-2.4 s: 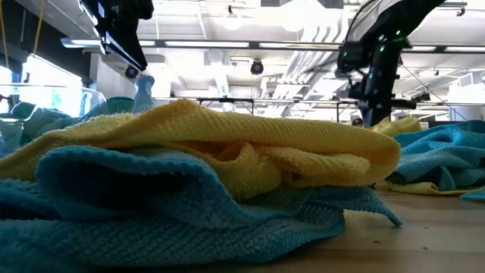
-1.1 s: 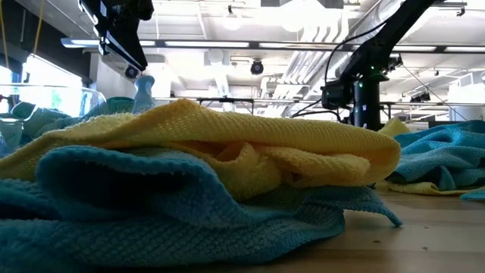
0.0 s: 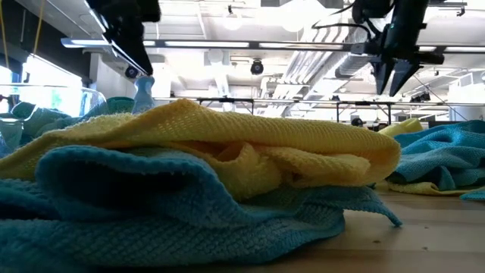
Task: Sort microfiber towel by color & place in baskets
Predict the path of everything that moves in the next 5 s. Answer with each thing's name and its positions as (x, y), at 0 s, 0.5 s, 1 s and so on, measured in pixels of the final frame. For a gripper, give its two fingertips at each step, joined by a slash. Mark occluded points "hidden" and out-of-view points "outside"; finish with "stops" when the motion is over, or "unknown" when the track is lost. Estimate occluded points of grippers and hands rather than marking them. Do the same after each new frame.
teal microfiber towel: hidden hidden hidden hidden hidden (232, 109) (188, 79) (144, 62) (99, 66) (62, 73) (59, 92)
robot's left gripper: (150, 68)/(151, 66) (209, 79)/(212, 77) (246, 121)/(251, 120) (246, 142)/(249, 142) (242, 119)/(242, 119) (222, 43)/(222, 43) outside outside outside outside (55, 54)/(55, 54)
robot's right gripper: (382, 95)/(392, 96) (386, 95)/(393, 95) (380, 94)/(386, 94) (380, 94)/(386, 94) (376, 93)/(382, 93) (368, 91)/(374, 91) (367, 90)/(373, 91) (367, 90)/(373, 91) (367, 90)/(372, 91) (361, 88)/(367, 89) (361, 88)/(367, 89)

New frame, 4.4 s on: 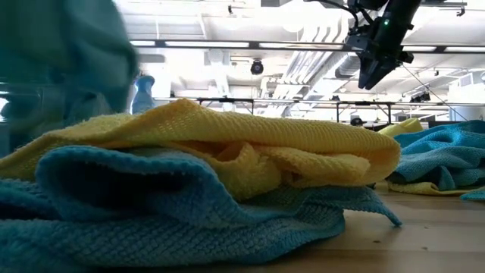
teal microfiber towel: (62, 70) (60, 88) (57, 107) (55, 125) (55, 123) (55, 120) stops
robot's left gripper: outside (46, 31)/(46, 31) (87, 111)/(87, 111) (86, 157)/(86, 157) (93, 145)/(90, 147) (105, 103)/(102, 103) (98, 79)/(95, 77) (92, 62)/(88, 59) (83, 55)/(77, 49) stops
robot's right gripper: (361, 88)/(367, 89) (361, 88)/(367, 89) (360, 88)/(366, 89) (360, 88)/(366, 89) (360, 88)/(366, 89) (357, 86)/(363, 88) (332, 61)/(333, 61) (312, 54)/(312, 54) (322, 44)/(322, 44) (317, 113)/(314, 115) (278, 125)/(260, 123)

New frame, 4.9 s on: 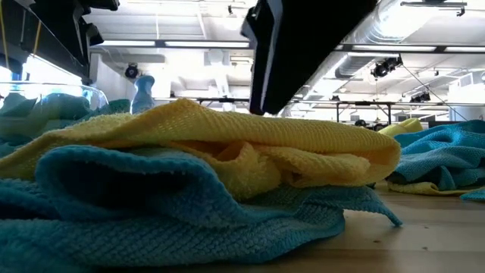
yellow microfiber towel: (216, 147) (220, 152) (228, 114) (251, 70) (315, 64) (369, 90) (363, 101) (358, 113) (353, 125) (354, 134) (355, 144)
robot's left gripper: (83, 53)/(77, 47) (83, 53)/(78, 47) (86, 54)/(80, 49) (86, 54)/(81, 49) (90, 52)/(85, 47) (101, 49)/(98, 44) (108, 52)/(107, 47) stops
robot's right gripper: (277, 117)/(263, 117) (272, 167)/(257, 160) (243, 90)/(243, 91) outside (325, 11)/(325, 11) (362, 42)/(362, 42) (333, 54)/(333, 54) (359, 79)/(359, 79) (350, 97)/(350, 97) (351, 140)/(351, 140) (347, 148)/(347, 148)

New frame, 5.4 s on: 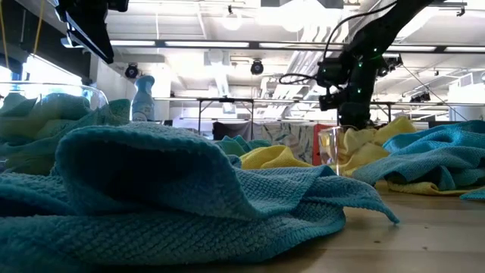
robot's left gripper: (109, 53)/(110, 48) (110, 53)/(111, 48) (111, 53)/(112, 49) (111, 54)/(112, 49) (98, 54)/(103, 48) (14, 17)/(15, 17) outside outside outside outside outside
robot's right gripper: (344, 152)/(344, 152) (344, 164)/(344, 164) (342, 149)/(342, 150) (352, 114)/(354, 115) (359, 95)/(360, 95) (357, 84)/(357, 84) (359, 76)/(359, 76) (358, 76)/(358, 76) stops

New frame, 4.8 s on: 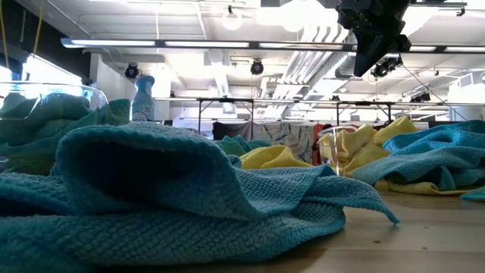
yellow microfiber towel: hidden (57, 19) (117, 30) (217, 46) (227, 61) (247, 58) (285, 71) (370, 69) (412, 97) (412, 130) (410, 141)
yellow microfiber towel: (385, 141) (385, 141) (385, 141) (385, 141) (385, 141) (385, 141) (385, 141) (385, 141) (385, 142) (385, 149) (385, 152)
robot's left gripper: outside outside outside outside (237, 1)/(237, 1) outside (233, 14)/(236, 4) (210, 44)/(211, 36) (203, 57)/(205, 50) (199, 48)/(202, 40) (197, 39)/(200, 29)
robot's right gripper: (358, 76)/(358, 76) (323, 51)/(323, 51) outside outside (227, 15)/(231, 24) (236, 37)/(237, 38) (267, 55)/(268, 55) (367, 58)/(367, 58) (403, 92)/(403, 92) (397, 143)/(397, 143) (399, 163)/(403, 163)

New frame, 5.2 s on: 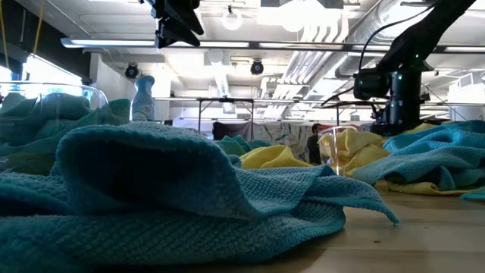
yellow microfiber towel: (409, 143) (410, 133) (411, 131) (410, 135) (409, 146) (410, 146) (410, 143) stops
robot's left gripper: (198, 37)/(201, 27) (198, 37)/(201, 27) (198, 37)/(201, 27) (198, 37)/(201, 28) (196, 38)/(199, 29) (196, 38)/(199, 29) (197, 38)/(198, 29) (199, 37)/(197, 31) (198, 25)/(197, 20) outside outside
robot's right gripper: (396, 164)/(405, 163) (391, 136)/(406, 135) (403, 115)/(416, 114) (398, 127)/(400, 127) (413, 165)/(413, 165) (401, 144)/(405, 144) (390, 99)/(399, 101) (356, 61)/(356, 61) (353, 46)/(353, 46) (382, 28)/(381, 28) (407, 23)/(407, 23)

